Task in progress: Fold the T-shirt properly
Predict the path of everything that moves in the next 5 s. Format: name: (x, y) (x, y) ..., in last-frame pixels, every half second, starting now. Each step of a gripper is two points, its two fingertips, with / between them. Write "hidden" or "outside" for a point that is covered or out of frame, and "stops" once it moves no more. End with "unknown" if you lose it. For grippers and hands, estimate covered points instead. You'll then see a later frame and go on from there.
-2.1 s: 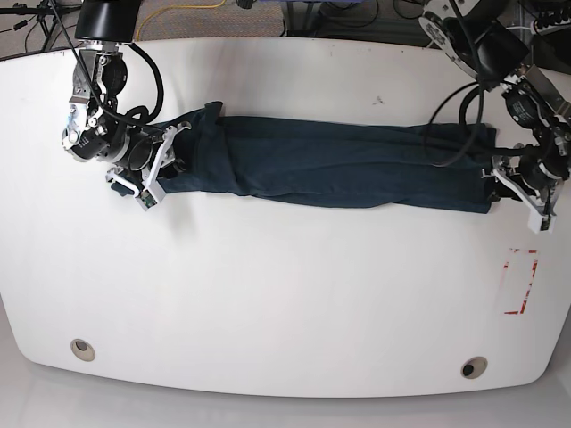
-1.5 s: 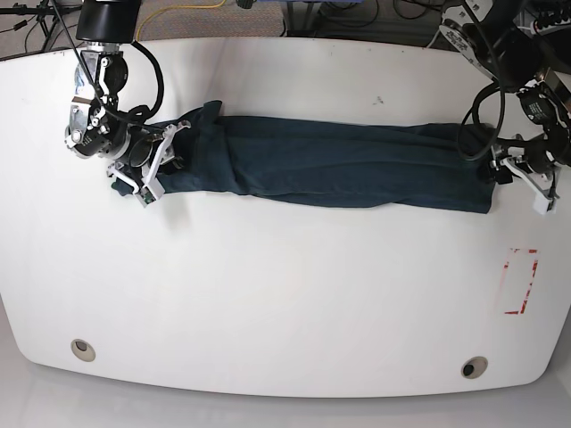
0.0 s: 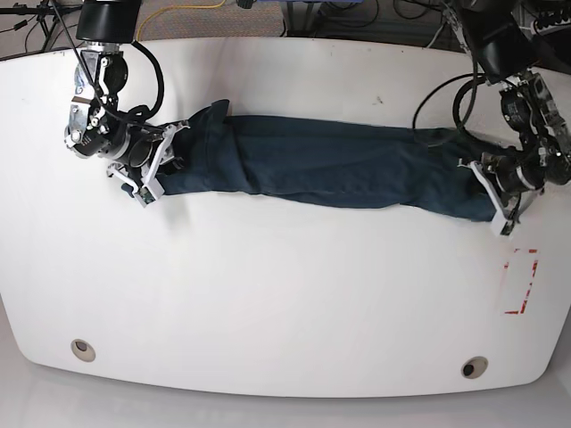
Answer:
dark blue T-shirt: (313, 165) (301, 168) (287, 168) (276, 167) (270, 167) (266, 167) stops
robot's left gripper: (471, 200)/(467, 199) (421, 205)/(417, 202) (375, 199)/(371, 196) (342, 190)/(338, 186) (334, 205)/(330, 202) (303, 208)/(298, 203) (275, 213)/(260, 194) (309, 259)/(291, 240) (345, 228)/(340, 224) (366, 201)/(362, 198) (371, 201)/(367, 198)
robot's right gripper: (186, 169)/(175, 174) (183, 169)/(172, 175) (178, 166)/(168, 171) (185, 166)/(174, 171) (185, 166)/(174, 171) (185, 166)/(174, 171) (185, 166)/(175, 171) (185, 166)/(175, 171) (185, 172)/(174, 177) (198, 196)/(186, 204) (301, 212)/(290, 224)

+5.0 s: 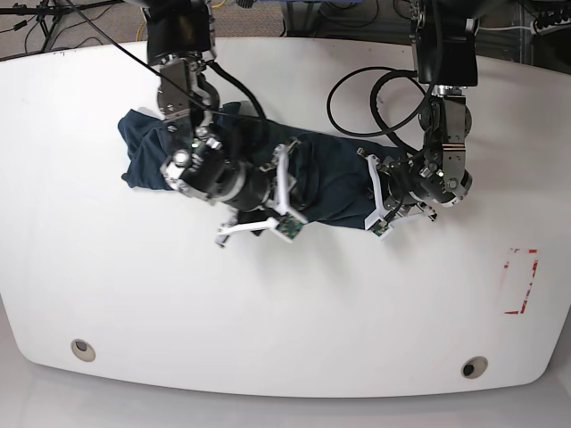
dark blue T-shirt: (265, 167) (265, 166) (265, 166) (265, 165) (265, 165) (265, 165) (266, 165) (267, 165) (267, 167) (267, 170) (274, 176)
robot's left gripper: (371, 201)/(367, 198) (374, 199)/(370, 195) (373, 199)/(369, 195) (372, 198)/(367, 195) (371, 199)/(367, 195) (372, 198)/(368, 195) (372, 198)/(368, 195) (372, 198)/(367, 195) (372, 198)/(368, 195) (371, 198)/(366, 194) (355, 199)/(351, 195)
robot's right gripper: (301, 212)/(290, 224) (349, 197)/(341, 209) (315, 180)/(307, 191) (266, 179)/(257, 191) (160, 224)/(146, 230) (125, 196)/(87, 189) (122, 173)/(97, 159) (174, 183)/(147, 174) (169, 171)/(165, 170) (155, 194)/(151, 194) (222, 208)/(218, 211)

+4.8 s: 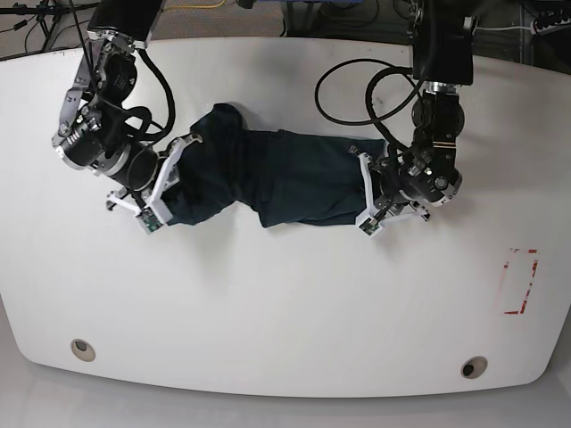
dark blue T-shirt: (268, 172) (284, 181) (285, 185) (286, 183) (282, 181) (278, 179) stops
robot's left gripper: (363, 197)/(359, 194) (347, 199)/(343, 196) (340, 196)/(336, 192) (339, 195)/(335, 191) (336, 195)/(332, 191) (342, 204)/(329, 195) (365, 250)/(350, 242) (516, 279)/(499, 276) (541, 253)/(525, 249) (528, 246)/(512, 242) (521, 244)/(505, 240)
robot's right gripper: (192, 205)/(188, 207) (260, 224)/(257, 226) (292, 239)/(288, 241) (301, 227)/(297, 230) (323, 229)/(285, 256) (322, 246)/(282, 276) (294, 237)/(255, 270) (285, 205)/(248, 236) (310, 181)/(303, 188) (370, 195)/(364, 202) (330, 223)/(323, 231)

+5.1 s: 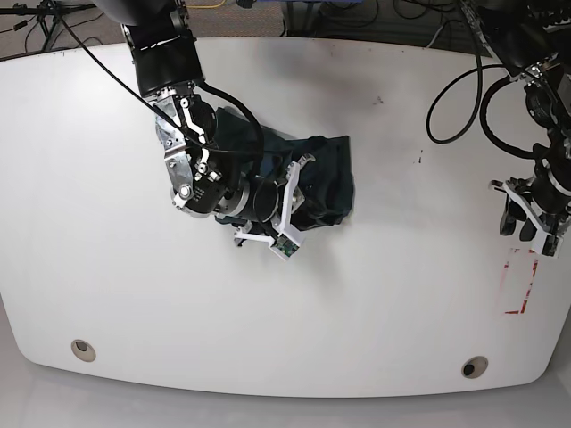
dark blue T-shirt: (278, 179) (279, 179) (295, 186) (295, 187) (295, 187) (296, 184) (310, 184) (319, 185) (321, 185) (321, 185) (319, 194)
robot's left gripper: (521, 244)/(505, 239) (517, 235)/(501, 230) (471, 237)/(455, 229) (351, 223)/(337, 209) (337, 188)/(325, 177) (348, 206)/(336, 197) (344, 232)/(333, 222) (356, 284)/(344, 273) (428, 252)/(413, 241) (480, 190)/(465, 182) (445, 189)/(430, 179)
robot's right gripper: (322, 216)/(315, 224) (323, 206)/(316, 211) (328, 239)/(321, 245) (266, 258)/(258, 264) (267, 227)/(260, 232) (252, 204)/(246, 208) (268, 163)/(261, 167) (291, 172)/(283, 177) (306, 218)/(298, 223) (312, 227)/(304, 231) (310, 258)/(302, 263)

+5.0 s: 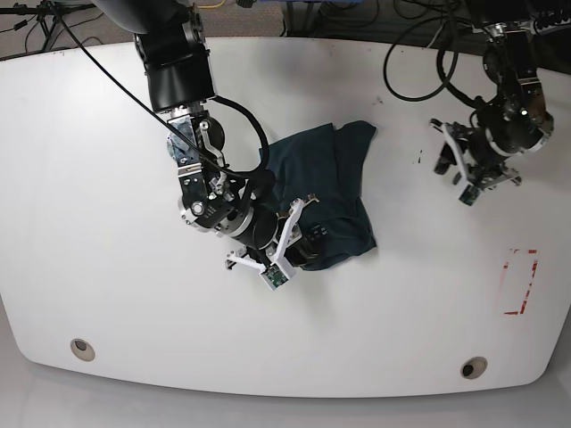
dark blue T-shirt: (319, 194) (318, 195) (321, 196) (328, 197) (333, 194) (333, 194) (352, 202) (383, 214) (450, 202) (531, 178) (547, 173)
robot's left gripper: (445, 189)/(430, 179) (345, 181)/(331, 170) (334, 175)/(320, 165) (372, 178)/(359, 168) (391, 193)/(378, 181) (359, 249)/(342, 237) (343, 227)/(313, 218) (381, 228)/(354, 221) (476, 211)/(452, 200) (549, 186)/(526, 176) (559, 196)/(537, 184)
robot's right gripper: (310, 258)/(302, 263) (271, 205)/(262, 210) (274, 198)/(266, 203) (281, 187)/(274, 190) (295, 173)/(288, 177) (268, 191)/(260, 196) (243, 200)/(234, 204) (242, 201)/(234, 205) (226, 200)/(217, 203) (224, 195)/(215, 199) (228, 176)/(219, 180)

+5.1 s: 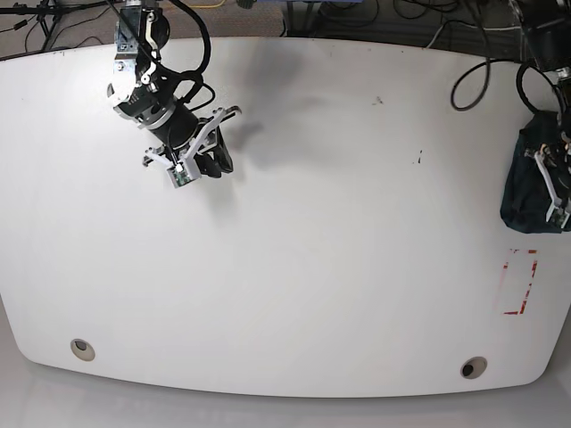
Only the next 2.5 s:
robot's left gripper: (560, 208)/(537, 195) (466, 224)/(446, 211) (430, 135)/(409, 124) (414, 9)/outside outside outside
robot's right gripper: (227, 175)/(218, 179) (201, 170)/(192, 173) (177, 105)/(168, 107) (170, 25)/(161, 26) outside outside

